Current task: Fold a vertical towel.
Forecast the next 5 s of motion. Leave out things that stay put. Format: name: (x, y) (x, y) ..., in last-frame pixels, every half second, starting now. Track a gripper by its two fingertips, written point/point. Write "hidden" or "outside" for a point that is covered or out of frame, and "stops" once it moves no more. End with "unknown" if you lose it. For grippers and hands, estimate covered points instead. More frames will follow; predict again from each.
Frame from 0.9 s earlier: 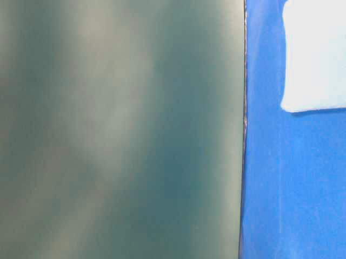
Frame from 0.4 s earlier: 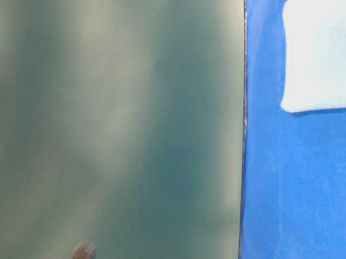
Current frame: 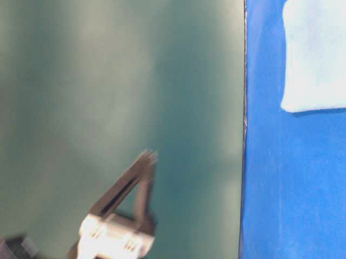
light blue towel: (316, 55) (316, 55) (316, 55) (315, 55) (309, 54) (302, 58) (289, 56) (285, 51) (308, 50) (324, 50) (324, 51)
robot's left gripper: (150, 161)/(147, 157) (239, 114)/(252, 95) (278, 108)/(295, 88) (290, 103)/(293, 100) (275, 105)/(278, 102) (264, 108)/(266, 105) (224, 103)/(226, 100) (226, 98)/(228, 96) (287, 86)/(292, 85) outside (345, 79)/outside
robot's right gripper: outside (272, 11)/(259, 4) (300, 15)/(284, 5) (297, 15)/(291, 12) (271, 22)/(267, 18) (261, 28)/(257, 23) (220, 27)/(217, 22) (224, 2)/(222, 1) outside outside outside

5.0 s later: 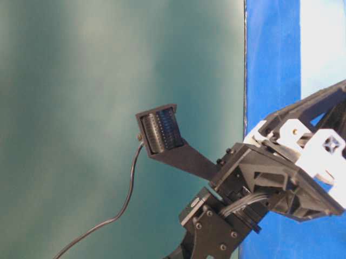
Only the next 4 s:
robot's left gripper: outside outside (227, 115)/(242, 126) (87, 218)/(79, 238) outside outside outside stops

